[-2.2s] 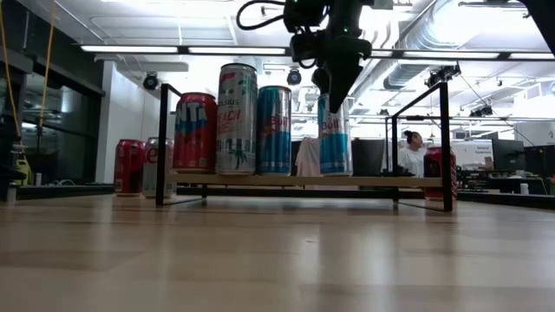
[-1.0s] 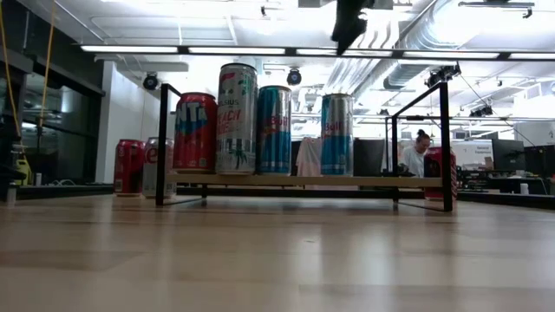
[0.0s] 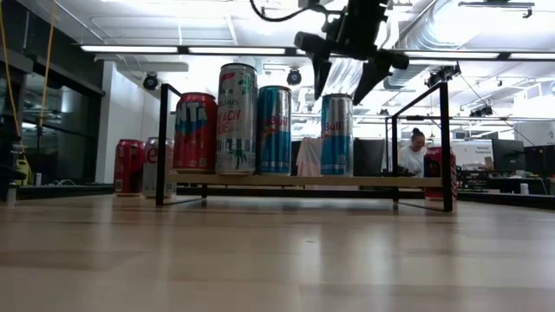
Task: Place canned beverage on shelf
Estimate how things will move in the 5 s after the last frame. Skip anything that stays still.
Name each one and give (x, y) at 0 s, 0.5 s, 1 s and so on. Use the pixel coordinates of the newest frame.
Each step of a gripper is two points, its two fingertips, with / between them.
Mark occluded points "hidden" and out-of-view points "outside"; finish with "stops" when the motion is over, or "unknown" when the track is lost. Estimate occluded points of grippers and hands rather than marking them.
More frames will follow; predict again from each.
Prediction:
blue and silver Red Bull can: (336, 135) (339, 135) (312, 111) hidden hidden hidden hidden hidden hidden hidden hidden
robot's right gripper: (318, 99)/(352, 105) (324, 114)/(351, 116) (310, 87)/(327, 89) (278, 109)/(294, 112) (265, 110)/(281, 116) (261, 112)/(281, 119) (259, 109)/(281, 117) (284, 71)/(298, 77) (295, 27)/(303, 42) (290, 6)/(292, 13) (289, 4)/(292, 13)

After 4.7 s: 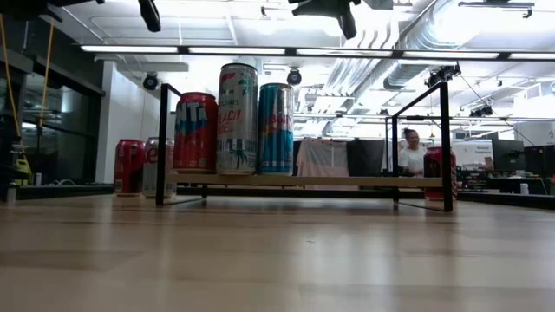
robot's right gripper: (289, 4)/(292, 13) (289, 4)/(292, 13) (292, 10)/(294, 19) (292, 13)/(295, 21) (297, 31)/(311, 53) (324, 59)/(344, 78) (342, 20)/(355, 57) outside outside outside outside

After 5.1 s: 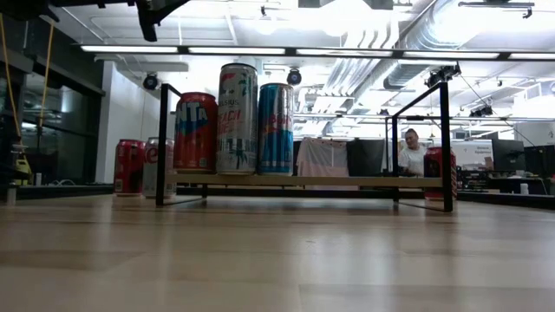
silver Diet Coke can: hidden hidden hidden (402, 115) (397, 123) (392, 131) (389, 134) stops
robot's right gripper: outside outside/(445, 10) (363, 33)/(362, 44) (410, 102)/(398, 106) (403, 121)/(392, 124) (397, 121)/(387, 126) (387, 93)/(378, 103) (366, 66)/(392, 83) (361, 100)/(400, 103) (362, 111)/(405, 111) (366, 112)/(404, 112)

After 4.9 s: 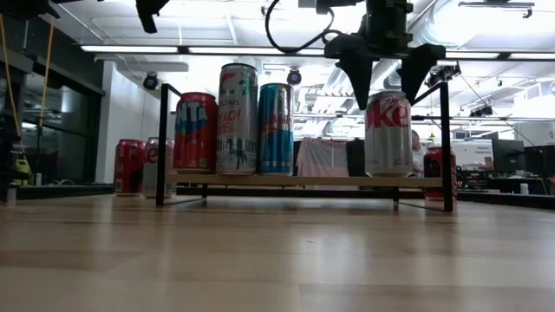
silver Diet Coke can: (388, 134) (375, 133) (338, 112) (314, 118) (312, 133) stops
robot's right gripper: (364, 110)/(404, 111) (360, 110)/(390, 112) (330, 88)/(352, 97) (309, 97)/(320, 103) (311, 113)/(320, 116) (304, 114)/(314, 119) stops

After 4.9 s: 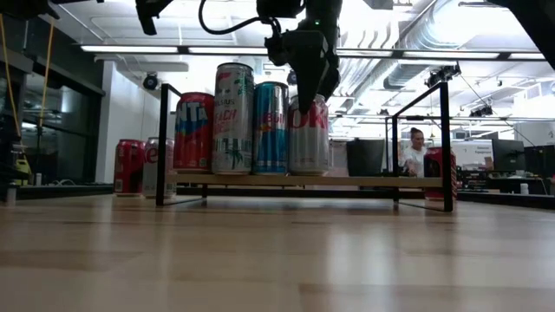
robot's left gripper: outside outside outside outside outside outside (196, 6)/outside (193, 14)/outside (165, 77)/(178, 67) (158, 131)/(169, 128) (166, 125)/(174, 125)
robot's right gripper: (304, 112)/(314, 119) (302, 111)/(314, 120) (323, 94)/(329, 106) (340, 40)/(350, 52) (343, 2)/(359, 36) outside/(347, 33) (328, 11)/(341, 43) (327, 11)/(342, 44) (329, 15)/(344, 48) (333, 21)/(350, 55) (332, 21)/(350, 55)

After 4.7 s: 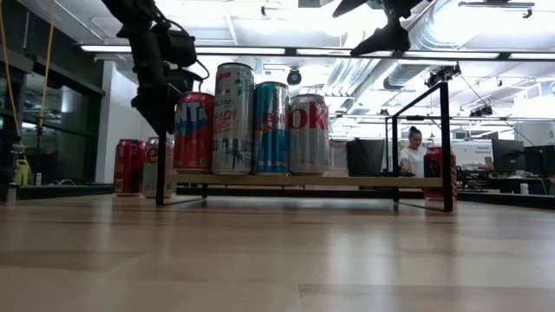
silver Diet Coke can: (160, 168) (160, 168) (160, 168) (160, 168) (160, 168) (164, 155) (186, 90) (242, 85) (297, 79) (311, 95) (321, 123)
robot's left gripper: (161, 136)/(169, 133) (164, 122)/(174, 123) (167, 122)/(176, 123) (167, 128)/(175, 127) (157, 156)/(160, 155) (157, 153)/(159, 154) (175, 85)/(184, 87) (237, 47)/(247, 42) (283, 75)/(293, 68) (299, 89)/(309, 81) (306, 113)/(317, 107)
robot's right gripper: (332, 21)/(350, 55) (332, 21)/(350, 55) (328, 31)/(346, 63) (325, 35)/(344, 67) (325, 35)/(344, 67) (325, 35)/(344, 67) (324, 33)/(343, 66) outside/(345, 32) outside/(355, 13) (368, 32)/(390, 57) (361, 40)/(384, 63)

